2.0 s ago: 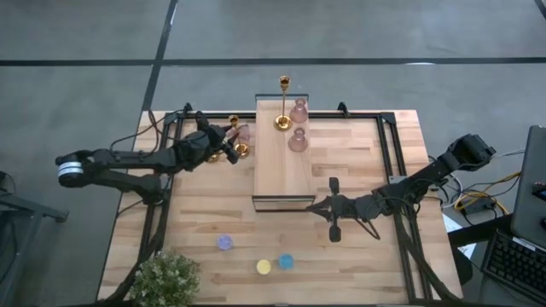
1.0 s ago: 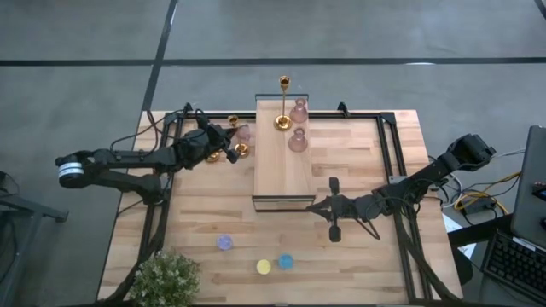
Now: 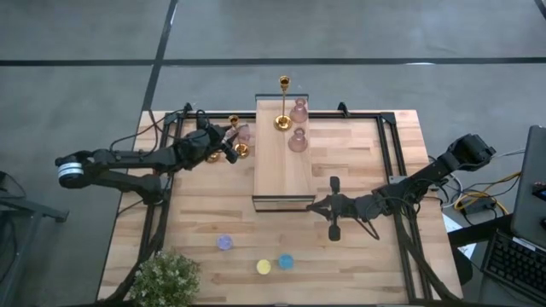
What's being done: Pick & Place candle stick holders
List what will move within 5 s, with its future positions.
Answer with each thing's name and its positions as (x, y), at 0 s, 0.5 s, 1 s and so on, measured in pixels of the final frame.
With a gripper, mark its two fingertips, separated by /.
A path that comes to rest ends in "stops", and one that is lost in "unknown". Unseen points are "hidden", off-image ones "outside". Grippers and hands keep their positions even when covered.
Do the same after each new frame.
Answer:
medium gold candlestick holder: (238, 138) (238, 138) (237, 137) (234, 138) (231, 134) (248, 130) (263, 126) (274, 122) (280, 120) stops
robot's left gripper: (232, 125)/(238, 132) (234, 121)/(240, 127) (236, 122)/(238, 125) (237, 127)/(237, 127) (229, 122)/(230, 123) (243, 111)/(244, 112) (272, 109)/(273, 110) (279, 104)/(280, 105) (281, 102)/(282, 104) (280, 109)/(281, 111) (273, 112)/(276, 118)

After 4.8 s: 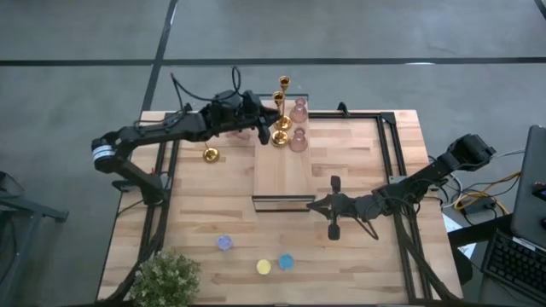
short gold candlestick holder: (207, 146) (207, 146) (207, 146) (207, 146) (207, 146) (207, 146) (207, 146) (207, 146) (213, 146) (221, 146) (229, 147)
robot's left gripper: (278, 110)/(280, 114) (258, 109)/(262, 118) (221, 119)/(226, 129) (200, 133)/(207, 141) (195, 139)/(202, 146) (199, 136)/(207, 142) (200, 131)/(209, 137) (205, 130)/(209, 133) (210, 129)/(214, 132) (219, 124)/(222, 128) (234, 127)/(236, 131)

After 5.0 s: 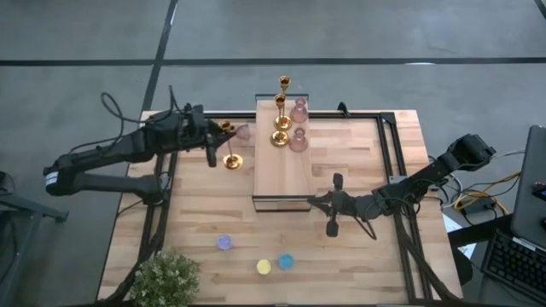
short gold candlestick holder: (229, 147) (247, 147) (264, 147) (281, 148) stops
robot's left gripper: (234, 127)/(236, 131) (263, 132)/(264, 135) (279, 136)/(279, 138) (286, 135)/(287, 138) (287, 136)/(287, 139) (284, 135)/(286, 144) (273, 133)/(275, 144) (226, 107)/(233, 117) (230, 117)/(233, 128) (237, 118)/(238, 128) (236, 117)/(239, 126)

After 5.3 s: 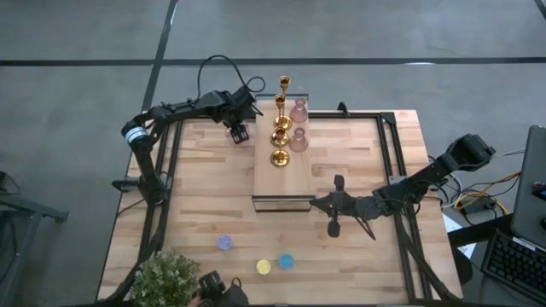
pink glass vase: (240, 132) (240, 132) (240, 132) (237, 132) (233, 131) (233, 131) (230, 131) (229, 131) (220, 133) (216, 142) (218, 164)
robot's left gripper: (235, 119)/(239, 128) (237, 120)/(242, 128) (240, 123)/(245, 130) (235, 123)/(240, 130) (228, 121)/(232, 126) (226, 121)/(229, 125) (223, 121)/(226, 125) (222, 122)/(223, 123) (219, 126)/(219, 127) (213, 133)/(214, 134) (216, 152)/(216, 154)

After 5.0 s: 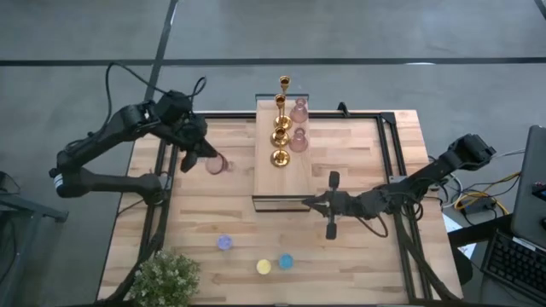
pink glass vase: (218, 164) (232, 185) (243, 192) (251, 193) (256, 190) (260, 182) (269, 175) (280, 176) (281, 180) (282, 177) (277, 178)
robot's left gripper: (216, 152)/(216, 154) (231, 173)/(230, 174) (239, 181)/(238, 182) (244, 180)/(244, 182) (248, 175)/(247, 177) (246, 165)/(245, 166) (256, 159)/(256, 161) (267, 163)/(266, 165) (267, 165)/(266, 167) stops
robot's right gripper: (302, 202)/(302, 202) (288, 203)/(288, 203) (283, 207)/(283, 207) (281, 209)/(281, 209) (278, 212)/(279, 207) (276, 207)/(276, 193) (285, 195)/(285, 180) (293, 192)/(291, 175) (296, 199)/(293, 181) (297, 199)/(294, 181) (292, 195)/(289, 177)

